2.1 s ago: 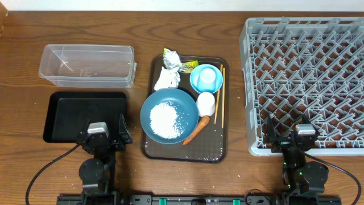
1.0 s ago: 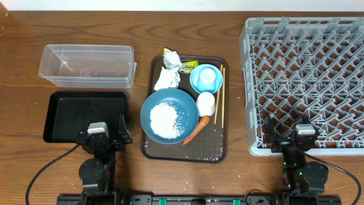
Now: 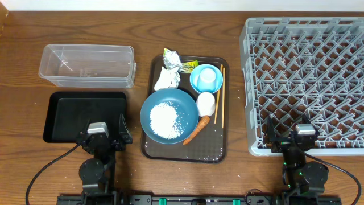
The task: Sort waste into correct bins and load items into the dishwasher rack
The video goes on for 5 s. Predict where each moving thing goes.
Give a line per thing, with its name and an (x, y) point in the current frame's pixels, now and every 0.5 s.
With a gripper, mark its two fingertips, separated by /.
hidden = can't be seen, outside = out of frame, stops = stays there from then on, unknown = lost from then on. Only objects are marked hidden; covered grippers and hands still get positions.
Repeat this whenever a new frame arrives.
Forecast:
white rice: (165, 120) (165, 120) (165, 120) (165, 120) hidden (165, 120) (165, 120) (165, 120) (165, 117) (165, 112) (166, 111)
crumpled white napkin: (167, 80) (167, 80) (167, 80) (167, 80) (167, 80) (167, 80) (167, 80) (167, 80) (168, 78) (169, 74) (169, 73)
robot's left gripper: (90, 120)/(120, 116) (120, 119)/(137, 116) (136, 122)/(151, 120) (137, 127)/(160, 121) (160, 115)/(187, 122) (175, 119)/(199, 131) (178, 116)/(196, 125) (178, 118)/(195, 127) (184, 119)/(194, 125) (188, 121)/(192, 123) (190, 120)/(191, 120)

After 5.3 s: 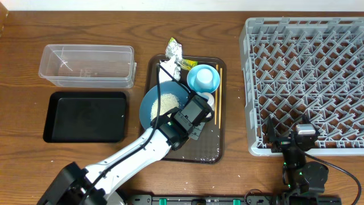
dark blue plate: (168, 108) (166, 104) (154, 100) (134, 96) (114, 92) (109, 92) (101, 100) (96, 101) (88, 105) (84, 107) (87, 109)
white rice: (166, 110) (162, 106) (150, 105) (133, 106) (115, 106) (107, 109) (99, 120) (97, 126) stops
robot's left gripper: (191, 117)/(191, 117) (190, 113)/(190, 114) (173, 99)/(174, 99) (140, 85)/(141, 85) (124, 82)/(125, 81) (112, 81)/(113, 81) (97, 87)/(98, 87) (87, 88)/(87, 88) (74, 93)/(74, 92) (69, 93)/(69, 93) (70, 94)/(70, 93)

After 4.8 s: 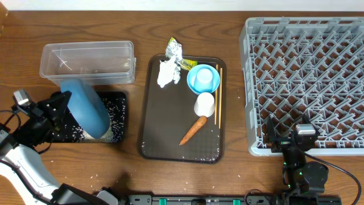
dark blue plate: (85, 109) (87, 110) (87, 111) (93, 109) (115, 115) (117, 119) (129, 115) (153, 110) (161, 109) (165, 110) (168, 112)
robot's left gripper: (70, 93)/(69, 93) (73, 96)/(73, 95) (77, 97)/(76, 96) (83, 96)/(83, 96) (120, 102)/(120, 102) (130, 106)/(130, 106) (154, 112)/(154, 112) (181, 112)/(181, 112) (186, 113)/(187, 113) (182, 109)/(198, 115) (188, 111)/(199, 116)

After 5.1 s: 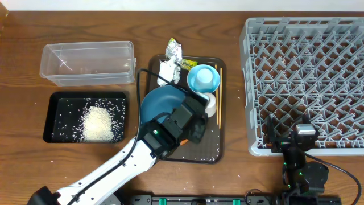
dark blue plate: (169, 112) (168, 112) (167, 112) (166, 109) (167, 106) stops
robot's left gripper: (195, 117)/(203, 121) (205, 126)/(213, 134) (199, 122)/(209, 131) (197, 121)/(207, 130) (196, 119)/(207, 129) (192, 124)/(203, 134) (194, 128)/(202, 135) (195, 128)/(200, 133) (192, 132)/(199, 137) (194, 134)/(198, 137) (193, 124)/(197, 127)

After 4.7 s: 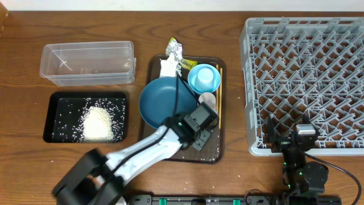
orange carrot: hidden hidden (96, 118) (87, 122) (90, 123) stops
robot's left gripper: (196, 131)/(200, 134) (174, 110)/(178, 112) (94, 110)/(99, 107) (83, 123)/(87, 118) (81, 128)/(90, 112) (72, 121)/(82, 101) (52, 151)/(57, 124) stops
robot's right gripper: (269, 116)/(301, 115) (269, 116)/(301, 115) (269, 116)/(301, 115) (269, 116)/(301, 115) (269, 116)/(301, 115) (269, 116)/(301, 115) (269, 116)/(301, 115) (261, 117)/(290, 108) (261, 132)/(282, 110) (251, 102)/(265, 66) (200, 68)/(223, 50)

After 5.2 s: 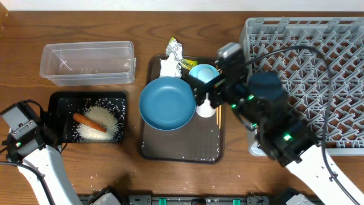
robot's right gripper: (186, 75)/(215, 58) (180, 78)/(209, 61) (185, 87)/(213, 78) (189, 75)/(217, 68) (188, 86)/(215, 80) (192, 90)/(219, 85) (194, 94)/(221, 89) (194, 98)/(220, 95) (196, 100)/(219, 98) (196, 102)/(219, 100) (200, 102)/(215, 100)

